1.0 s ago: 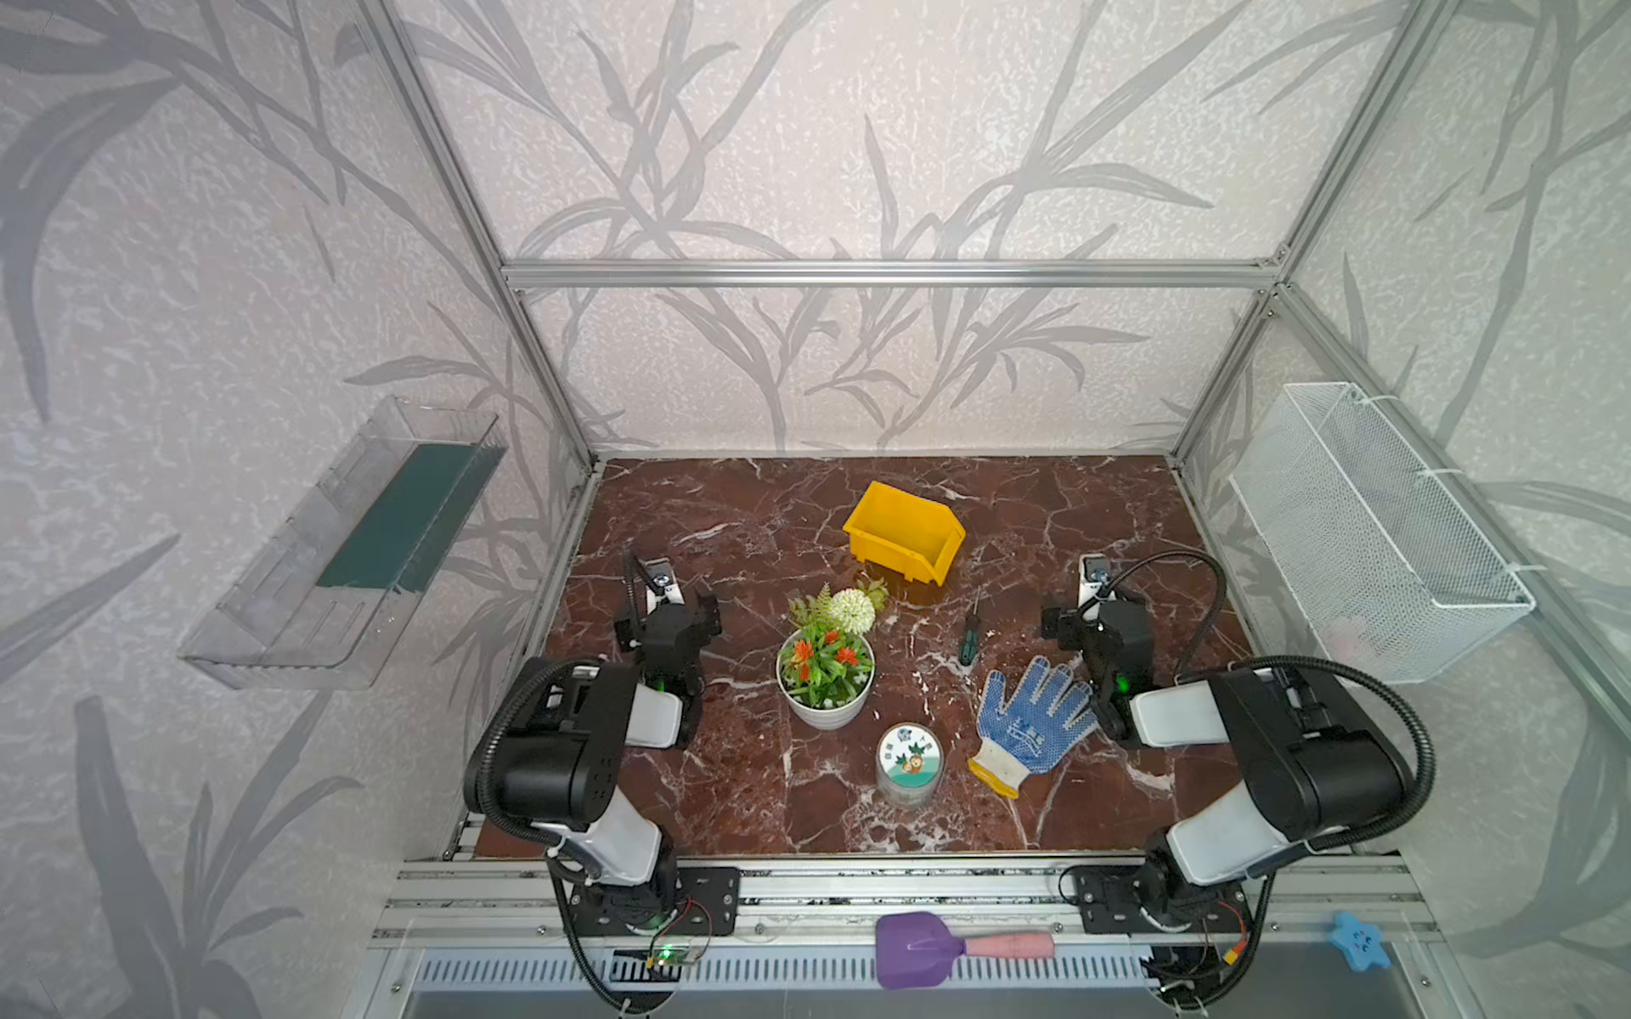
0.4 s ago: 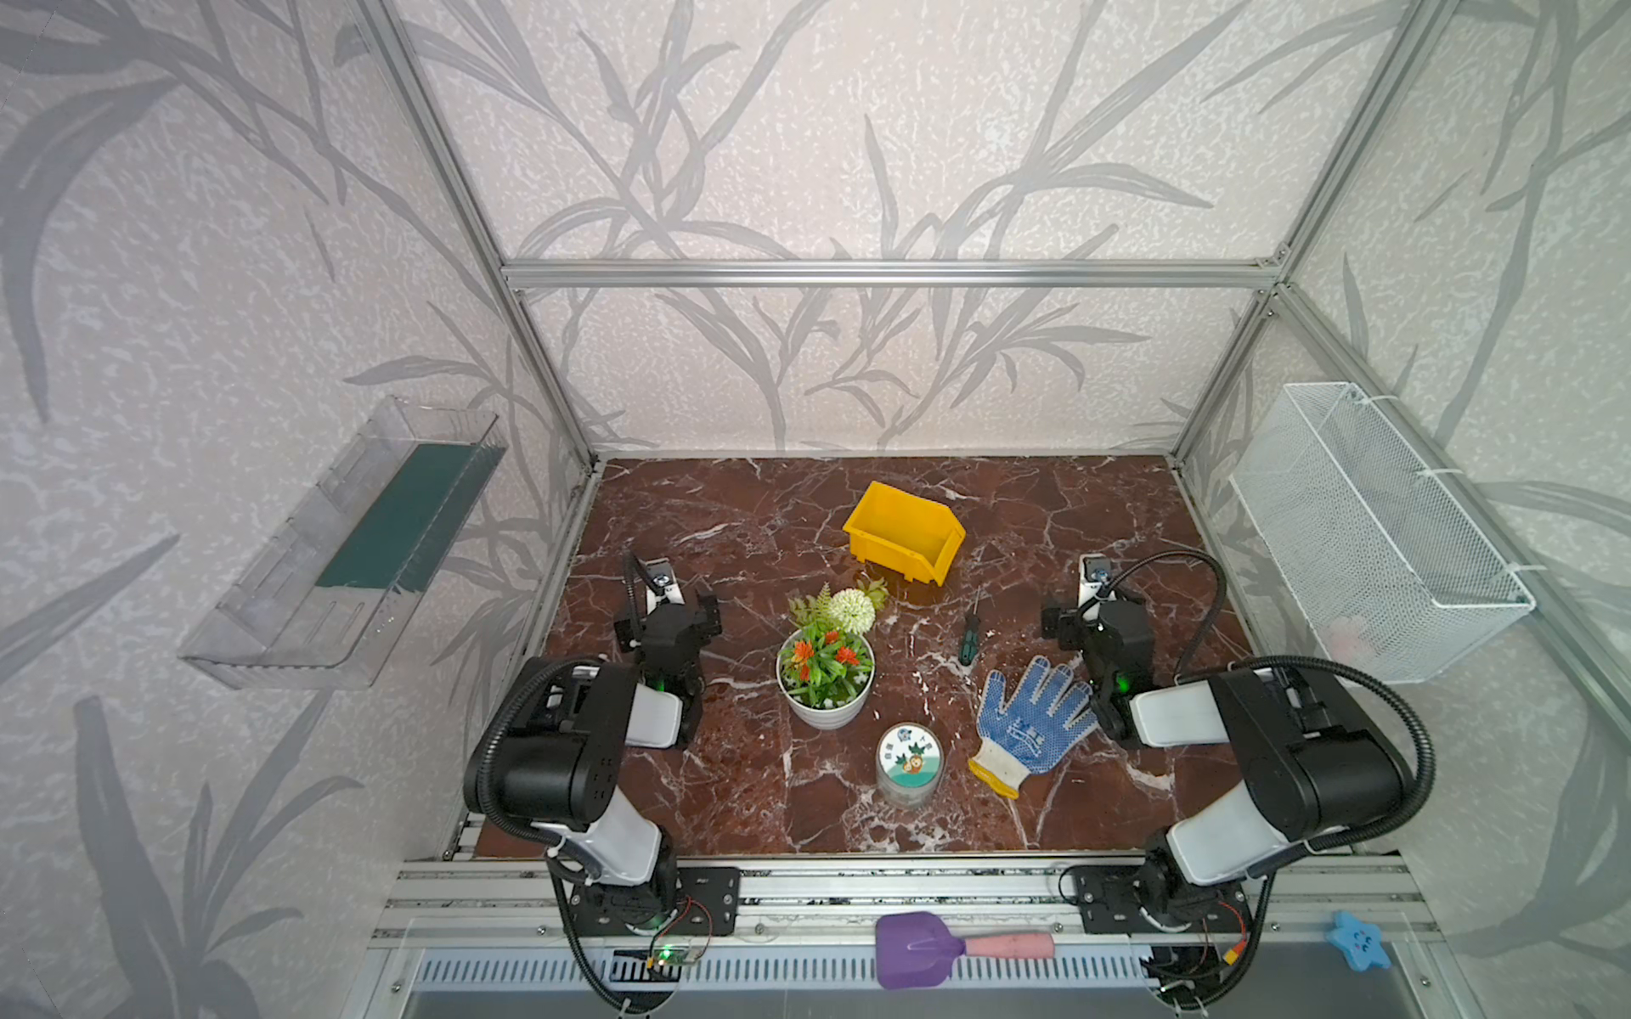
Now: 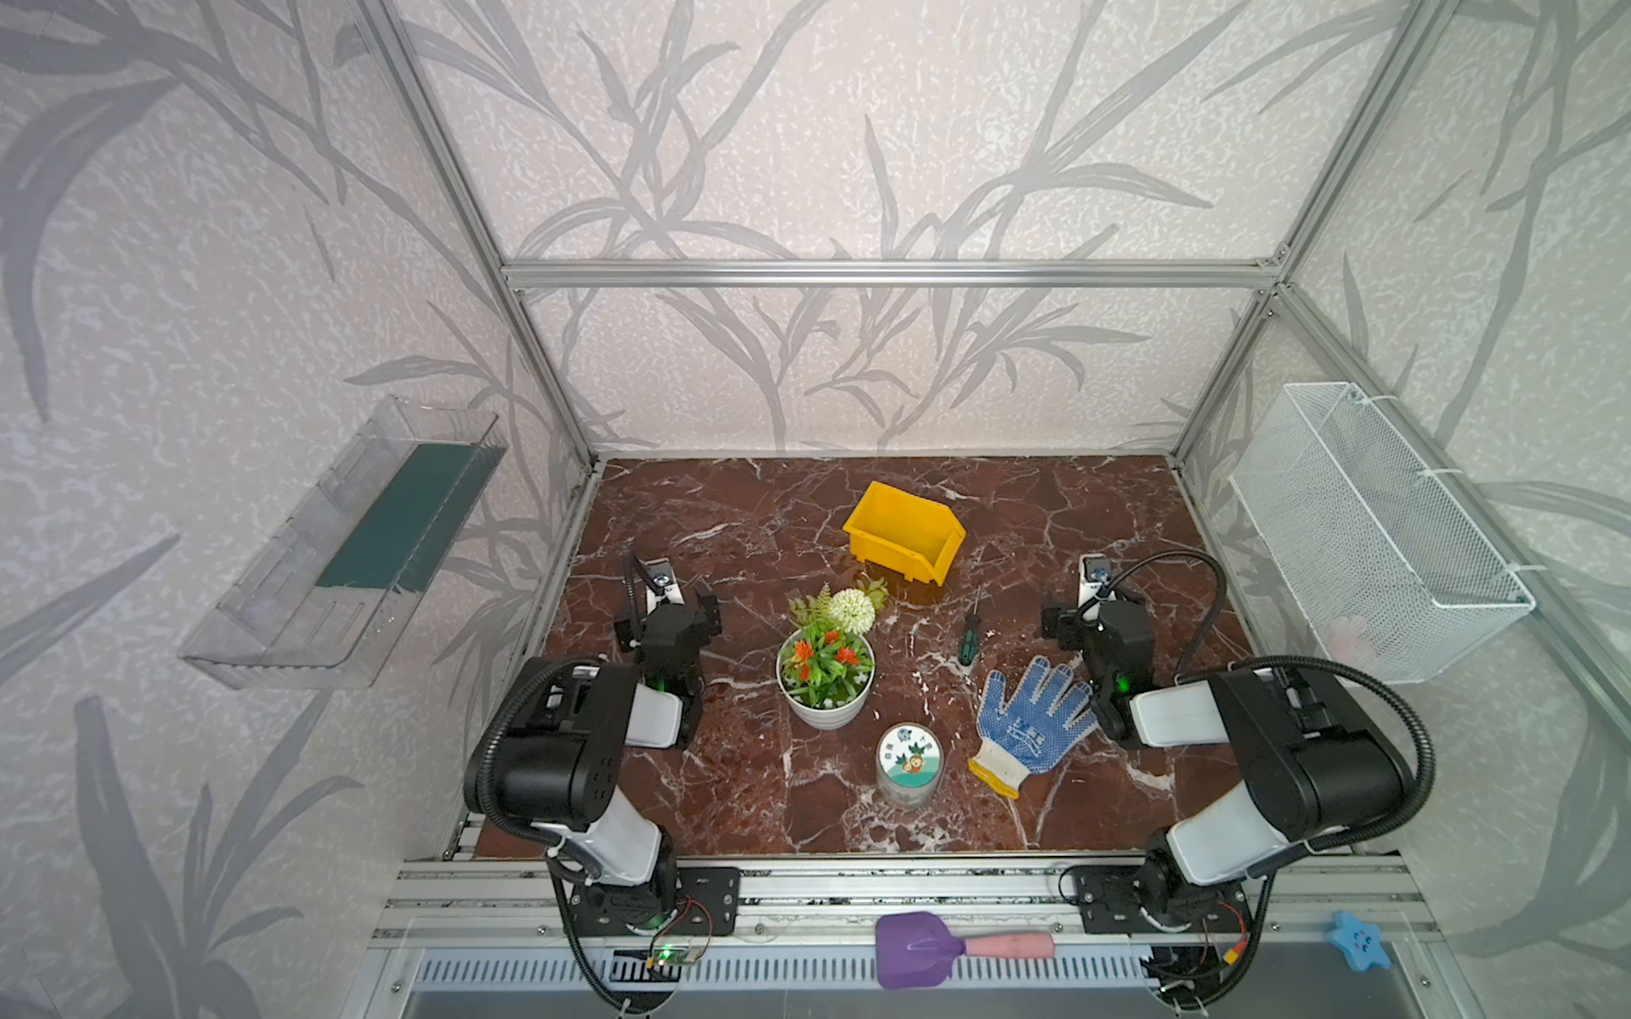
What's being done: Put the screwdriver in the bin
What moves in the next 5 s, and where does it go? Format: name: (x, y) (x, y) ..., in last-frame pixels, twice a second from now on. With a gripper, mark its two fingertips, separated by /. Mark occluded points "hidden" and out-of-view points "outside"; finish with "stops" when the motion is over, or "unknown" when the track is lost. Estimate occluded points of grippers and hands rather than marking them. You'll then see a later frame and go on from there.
green and black screwdriver: (968, 634) (968, 634) (968, 634) (968, 634) (968, 634) hidden hidden hidden hidden hidden (910, 540)
left gripper: (624, 619)/(709, 596) (645, 600)/(731, 582) (695, 568)/(765, 555) (798, 565)/(824, 548) (836, 616)/(858, 581) (816, 655)/(844, 612) (828, 632)/(853, 590) (864, 572)/(878, 534) (856, 561)/(865, 523) (844, 553)/(850, 515) (844, 553)/(849, 515)
right gripper: (1050, 606)/(1134, 599) (1038, 605)/(1124, 588) (1027, 593)/(1098, 586) (987, 606)/(1019, 606) (954, 654)/(976, 643) (959, 652)/(979, 647) (960, 637)/(974, 633) (942, 563)/(952, 565) (928, 548)/(940, 554) (916, 538)/(928, 548) (908, 538)/(921, 548)

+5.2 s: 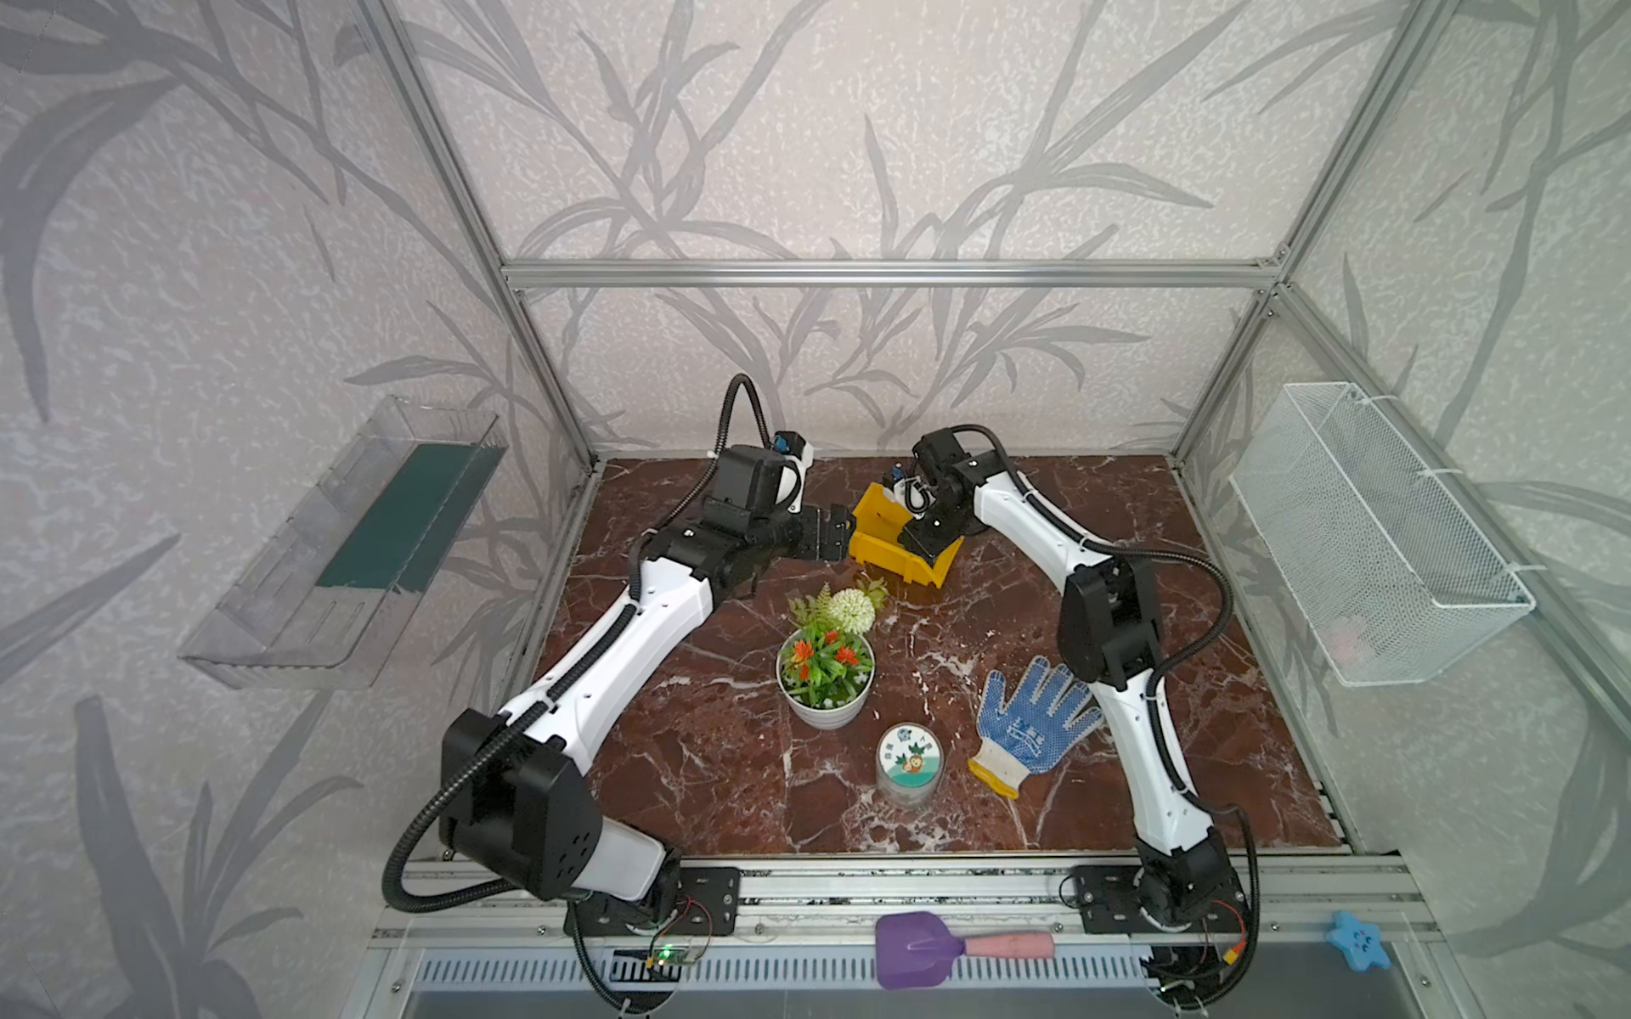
left gripper: (844, 553)/(849, 515) (844, 553)/(849, 515) (822, 554)/(827, 513) (728, 554)/(752, 534) (633, 564)/(689, 563) (624, 585)/(694, 574) (625, 608)/(701, 586) stops
right gripper: (905, 538)/(917, 548) (902, 532)/(922, 550) (967, 499)/(981, 519) (1035, 525)/(1054, 540) (1078, 582)/(1121, 587) (1090, 597)/(1165, 603) (1083, 602)/(1170, 609) (1068, 607)/(1155, 609) (1052, 609)/(1139, 604) stops

